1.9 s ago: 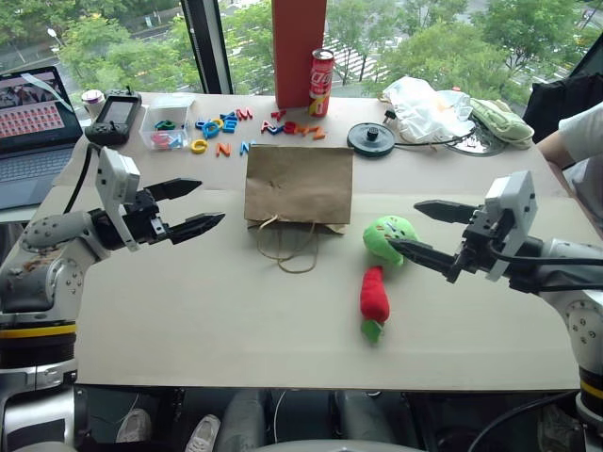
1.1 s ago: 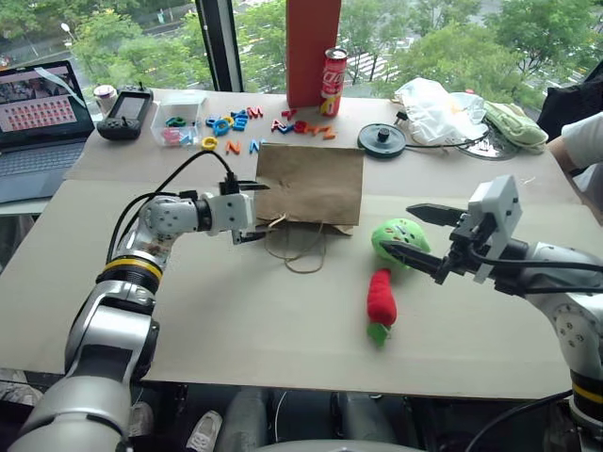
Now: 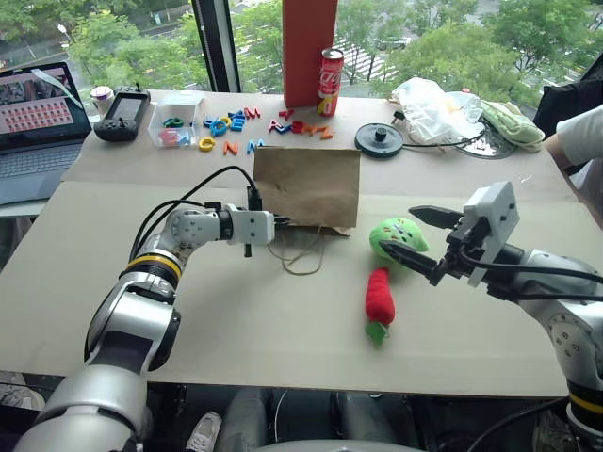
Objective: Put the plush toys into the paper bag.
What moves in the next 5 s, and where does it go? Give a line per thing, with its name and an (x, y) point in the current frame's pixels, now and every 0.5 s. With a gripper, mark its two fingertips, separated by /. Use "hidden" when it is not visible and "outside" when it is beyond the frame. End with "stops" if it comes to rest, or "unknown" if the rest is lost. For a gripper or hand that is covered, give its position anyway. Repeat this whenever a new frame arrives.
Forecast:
green round plush toy: (397, 241) (395, 240) (393, 240) (392, 239) (390, 239) (391, 239) (392, 239) (391, 239) (390, 240) (404, 219) (394, 173)
left gripper: (297, 221)/(297, 224) (295, 206)/(294, 210) (293, 192)/(292, 195) (292, 180)/(291, 184) (292, 145)/(291, 148) (289, 148)/(288, 152) (288, 155)/(287, 159) (289, 157)/(288, 161) (290, 157)/(289, 161) stops
right gripper: (408, 210)/(378, 242) (375, 210)/(353, 233) (342, 209)/(329, 224) (305, 211)/(300, 218) (304, 231)/(300, 236) (316, 227)/(312, 233) (364, 215)/(346, 221) (398, 222)/(367, 238) (394, 231)/(377, 242) (404, 212)/(394, 221) (400, 172)/(388, 187)

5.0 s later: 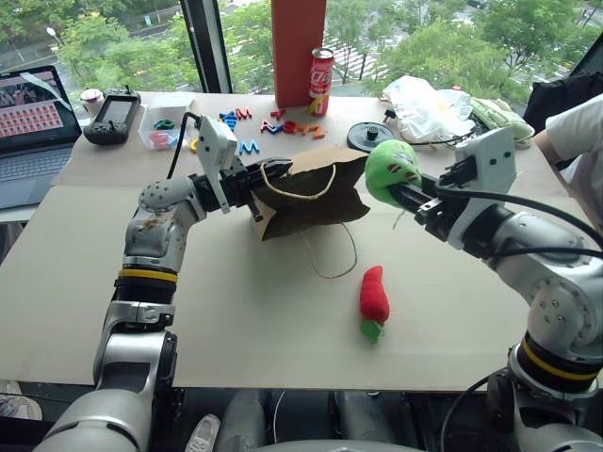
green round plush toy: (394, 173) (335, 218) (330, 191) (320, 188) (302, 191) (303, 194) (310, 197) stops
red chili plush toy: (374, 303) (374, 303) (374, 303) (375, 304) (377, 304) (372, 306) (363, 310) (350, 278) (337, 238) (314, 202) (293, 208)
right gripper: (400, 172)/(388, 187) (343, 217)/(334, 231) (331, 183)/(326, 196) (347, 175)/(333, 193) (379, 174)/(348, 199) (396, 222)/(370, 252) (371, 265)/(364, 307) (356, 252)/(352, 286) (343, 224)/(339, 246) (320, 200)/(315, 212) (300, 196)/(288, 212)

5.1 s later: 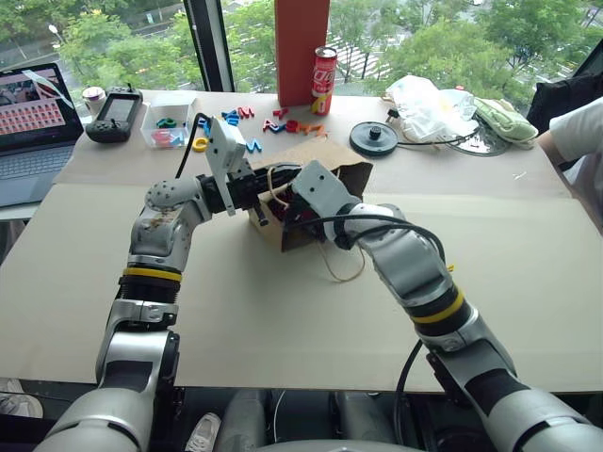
green round plush toy: (312, 198) (312, 198) (311, 196) (309, 189) (306, 181) hidden hidden (308, 198) stops
red chili plush toy: (288, 209) (294, 217) (295, 214) (300, 203) (305, 191) hidden hidden (310, 206) (310, 206) (310, 206) hidden
left gripper: (302, 167)/(301, 170) (302, 167)/(301, 171) (301, 165)/(300, 169) (299, 153)/(299, 157) (298, 141)/(298, 145) (280, 140)/(286, 146) (264, 158)/(277, 166) (248, 175)/(268, 186) (242, 202)/(263, 219) (261, 215)/(281, 241) (279, 217)/(301, 244)
right gripper: (296, 195)/(283, 212) (330, 207)/(314, 231) (327, 236)/(321, 253) (328, 203)/(323, 214) (329, 170)/(325, 174) (337, 158)/(324, 169) (355, 156)/(331, 177) (373, 154)/(338, 186) (334, 224)/(334, 227) (333, 214)/(331, 217) (314, 204)/(312, 208)

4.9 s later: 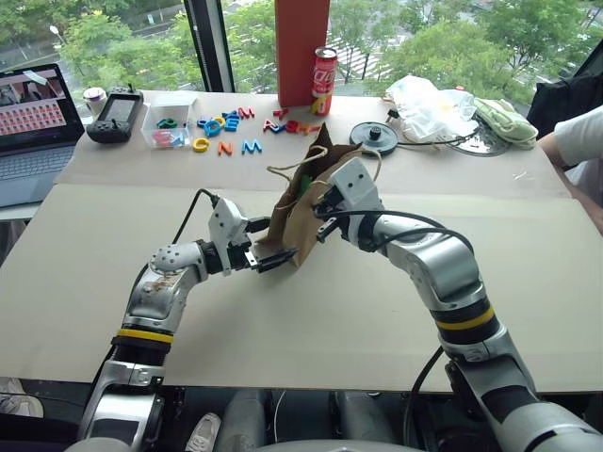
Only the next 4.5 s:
brown paper bag: (307, 202) (307, 196) (313, 199) (311, 198) (297, 214) (311, 243) (309, 263) (305, 266) stops
green round plush toy: (307, 195) (307, 192) hidden hidden hidden hidden hidden (318, 258) stops
left gripper: (278, 220)/(299, 250) (285, 202)/(311, 223) (296, 209)/(299, 212) (294, 205)/(296, 208) (268, 215)/(269, 218) (280, 238)/(281, 242) (278, 258)/(279, 261) (269, 249)/(273, 279) (255, 226)/(255, 270) (227, 193)/(227, 236)
right gripper: (314, 204)/(312, 208) (314, 204)/(312, 208) (314, 205)/(312, 208) (317, 207)/(315, 210) (380, 199)/(379, 202) (400, 219)/(399, 222) stops

